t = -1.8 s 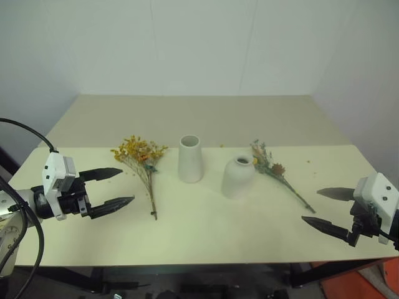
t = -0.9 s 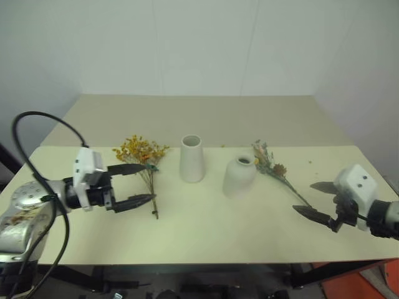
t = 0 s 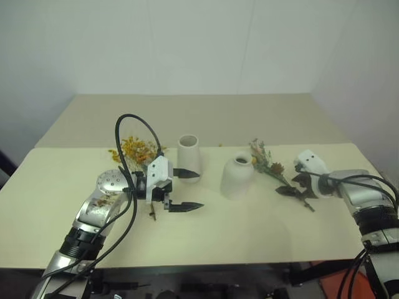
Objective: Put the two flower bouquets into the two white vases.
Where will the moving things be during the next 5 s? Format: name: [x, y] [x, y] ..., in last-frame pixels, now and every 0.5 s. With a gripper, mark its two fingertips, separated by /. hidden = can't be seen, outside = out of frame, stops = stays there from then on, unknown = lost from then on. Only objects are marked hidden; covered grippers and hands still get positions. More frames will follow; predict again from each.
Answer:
green bouquet with pine cone: [276, 171] [274, 170] [287, 138] [266, 150] [257, 154] [255, 153] [251, 153] [270, 155] [289, 104] [274, 62] [253, 65]
left gripper: [200, 176]/[204, 205] [199, 180]/[202, 209] [193, 178]/[197, 206] [191, 178]/[195, 207] [185, 179]/[189, 207] [176, 180]/[181, 208] [175, 182]/[181, 210] [175, 181]/[181, 210] [177, 175]/[183, 202] [181, 169]/[188, 196] [183, 168]/[190, 196]
right gripper: [291, 179]/[275, 190] [283, 179]/[277, 183] [295, 143]/[292, 146] [287, 158]/[283, 156] [277, 163]/[269, 163] [266, 163]/[251, 169] [258, 164]/[253, 166] [279, 166]/[276, 168] [294, 132]/[290, 134] [274, 101]/[269, 102] [251, 103]/[246, 105]

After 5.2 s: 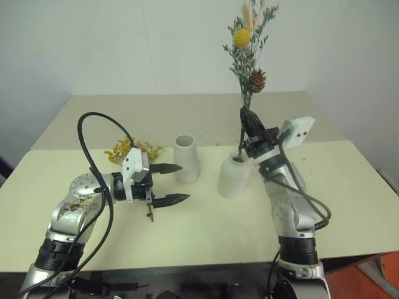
green bouquet with pine cone: [249, 70] [249, 79] [249, 90] [260, 106] [247, 133] [247, 134] [248, 134] [250, 134] stops
yellow flower bouquet: [143, 168] [143, 168] [143, 168] [143, 168] [143, 168] [143, 168] [143, 168] [143, 168] [143, 168] [135, 154] [124, 137]
left gripper: [183, 168]/[190, 196] [183, 168]/[190, 196] [183, 168]/[190, 195] [182, 167]/[190, 194] [183, 166]/[190, 194] [177, 166]/[186, 193] [168, 168]/[176, 187] [158, 171]/[167, 181] [148, 174]/[157, 176] [139, 163]/[147, 164] [127, 148]/[133, 149]
right gripper: [246, 108]/[241, 110] [247, 120]/[241, 121] [247, 127]/[238, 128] [256, 129]/[233, 132] [251, 147]/[228, 159] [266, 164]/[246, 181] [252, 174]/[239, 199] [241, 177]/[234, 206] [230, 181]/[228, 213] stops

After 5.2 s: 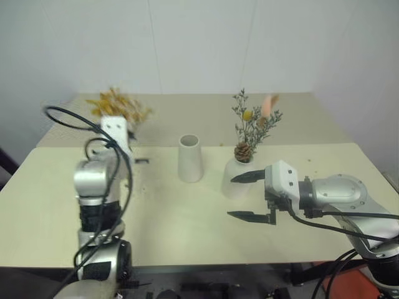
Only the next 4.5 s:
yellow flower bouquet: [120, 130] [126, 58] [140, 40] [156, 47] [173, 58] [186, 74] [193, 96] [195, 120] stops
left gripper: [123, 142]/[127, 143] [137, 86]/[141, 88] [157, 66]/[163, 68] [172, 76]/[177, 78] [183, 91]/[188, 93] [190, 107]/[194, 109] [187, 122]/[193, 129] [174, 126]/[184, 146] [152, 145]/[162, 168] [137, 169]/[146, 195]
right gripper: [230, 181]/[227, 212] [228, 170]/[219, 201] [233, 172]/[219, 200] [235, 172]/[220, 200] [237, 170]/[220, 197] [238, 168]/[220, 194] [237, 168]/[220, 194] [237, 169]/[219, 195] [262, 175]/[245, 200] [297, 177]/[278, 201]

